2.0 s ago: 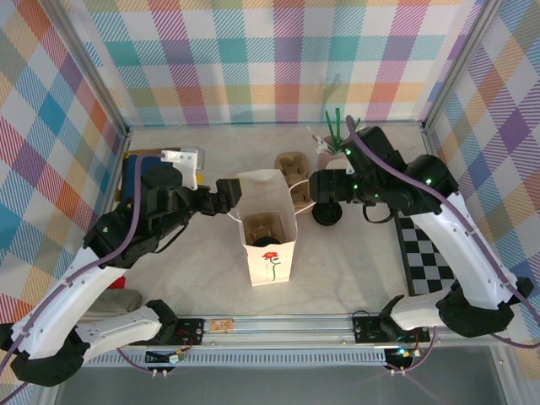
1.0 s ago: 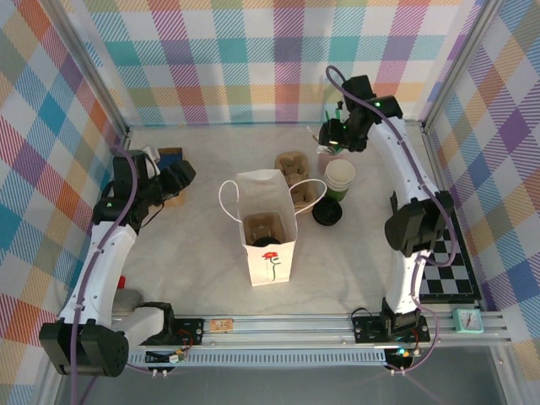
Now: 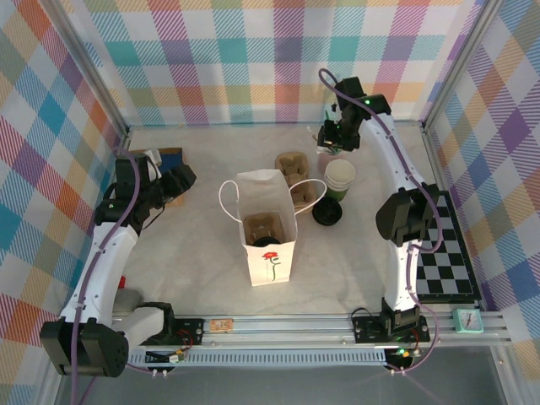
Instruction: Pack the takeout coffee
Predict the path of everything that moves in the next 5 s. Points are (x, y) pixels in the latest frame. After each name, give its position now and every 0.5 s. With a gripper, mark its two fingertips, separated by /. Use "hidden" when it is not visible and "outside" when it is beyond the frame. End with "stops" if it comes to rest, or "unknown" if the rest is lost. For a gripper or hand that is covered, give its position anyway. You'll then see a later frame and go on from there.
white wrapped straw: (342, 149) hidden hidden hidden hidden hidden hidden hidden (344, 145) (347, 138) (347, 124)
robot's right gripper: (323, 145)/(336, 147) (324, 149)/(333, 150) (327, 149)/(336, 150) (331, 149)/(341, 150) (331, 153)/(340, 155) (332, 154)/(341, 155) (336, 155)/(338, 155) (340, 153)/(340, 153) (347, 143)/(347, 143) (352, 137)/(352, 137) (356, 126)/(356, 126)

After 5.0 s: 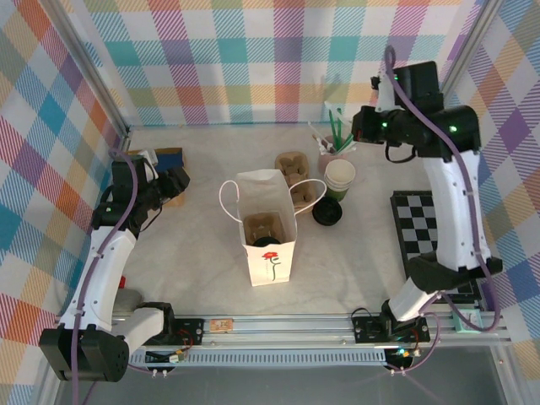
white wrapped straw: (347, 124) (302, 140) (294, 161) (287, 182) (280, 190) (274, 190) (270, 205) (270, 235) stops
robot's left gripper: (172, 183)/(184, 175) (171, 184)/(182, 176) (171, 187)/(182, 180) (171, 191)/(182, 184) (168, 192)/(179, 185) (168, 193)/(179, 187) (168, 194)/(179, 187) (167, 192)/(178, 185) (169, 193)/(182, 186) (171, 178)/(184, 173) (172, 187)/(185, 183)
robot's right gripper: (356, 126)/(356, 126) (334, 146)/(334, 146) (315, 182)/(315, 182) (297, 189)/(297, 189) (277, 184)/(277, 184) (274, 184)/(274, 184) (273, 183)/(275, 183) (264, 165)/(279, 165) (293, 166)/(314, 164) (321, 185)/(341, 185) (338, 182)/(361, 185)

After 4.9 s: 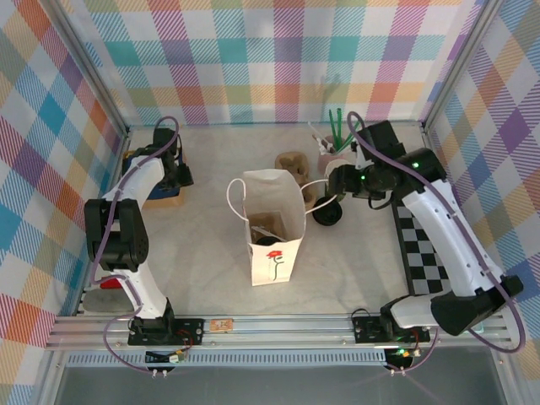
blue napkin: (152, 176) (152, 176) (152, 176) (153, 176) (155, 176) (159, 175) (163, 176) (163, 178) (162, 180) (159, 182) (156, 184)
robot's left gripper: (172, 186)/(185, 182) (171, 187)/(184, 184) (172, 189)/(184, 186) (173, 189)/(179, 188) (175, 188)/(175, 188) (174, 171)/(175, 170) (182, 173)/(183, 173) (162, 189)/(163, 189) (151, 191)/(151, 191) (135, 192)/(135, 191) (133, 185)/(133, 185)
robot's right gripper: (334, 186)/(356, 188) (324, 177)/(343, 180) (325, 178)/(345, 179) (327, 181)/(347, 183) (329, 181)/(350, 183) (330, 181)/(350, 183) (331, 183)/(351, 185) (326, 182)/(346, 184) (324, 182)/(343, 183) stops

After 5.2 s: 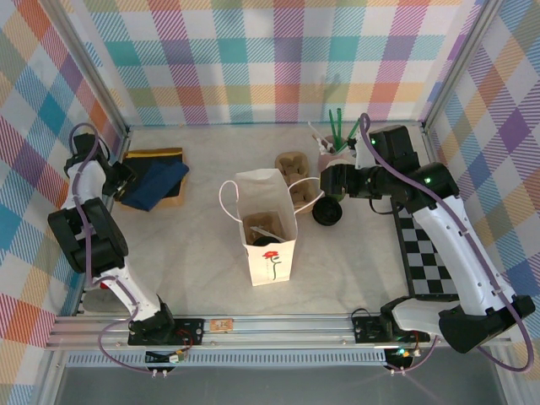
blue napkin: (154, 185) (154, 185) (154, 185) (154, 185) (154, 185) (154, 185) (155, 184) (157, 181) (160, 166) (172, 133) (204, 97)
robot's left gripper: (123, 190)/(132, 180) (146, 152)/(169, 147) (162, 188)/(179, 188) (157, 190)/(175, 191) (158, 187)/(174, 188) (158, 188)/(174, 189) (160, 191)/(173, 192) (165, 191)/(165, 191) (160, 162)/(161, 162) (167, 138)/(167, 138) (196, 99)/(197, 99)

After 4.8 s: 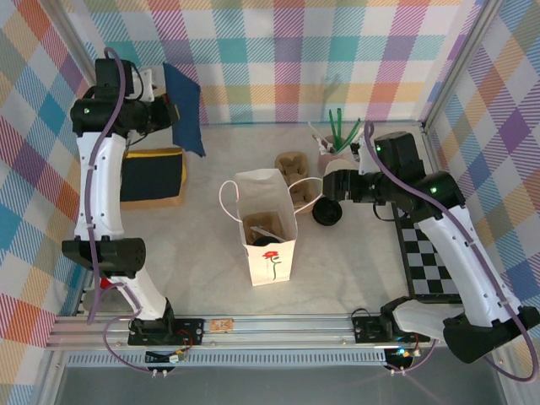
blue napkin: (185, 109) (234, 79) (261, 131) (257, 157) (265, 166) (265, 176) (264, 186) (264, 205) (264, 229) stops
robot's left gripper: (176, 116)/(176, 116) (226, 84)/(226, 84) (252, 133)/(252, 133) (251, 161)/(251, 161) (259, 178)/(260, 178) (256, 193)/(256, 193) (252, 197)/(252, 197) (239, 190)/(249, 195) (236, 189)/(247, 194) (226, 180)/(246, 189) (210, 160)/(235, 170)
robot's right gripper: (325, 185)/(344, 186) (330, 186)/(350, 187) (332, 187)/(352, 188) (330, 185)/(350, 187) (329, 185)/(348, 188) (328, 187)/(347, 190) (328, 187)/(346, 190) (325, 185)/(344, 188) (322, 184)/(340, 188) (319, 184)/(339, 188) (317, 173)/(343, 176)

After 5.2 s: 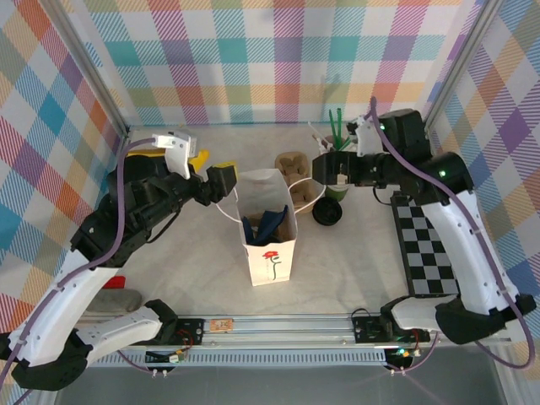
robot's left gripper: (210, 154)/(235, 164) (187, 160)/(215, 163) (183, 172)/(210, 173) (183, 175)/(210, 176) (185, 177)/(211, 179) (195, 180)/(218, 183) (186, 174)/(210, 176) (175, 173)/(202, 173) (157, 180)/(188, 177) (148, 186)/(179, 182) (159, 194)/(189, 191)
robot's right gripper: (312, 171)/(340, 170) (278, 190)/(310, 180) (274, 191)/(307, 180) (270, 191)/(304, 181) (248, 201)/(282, 188) (249, 201)/(281, 188) (249, 200)/(282, 187) (307, 168)/(345, 159) (350, 167)/(388, 169) (363, 184)/(400, 185) (359, 195)/(395, 192)

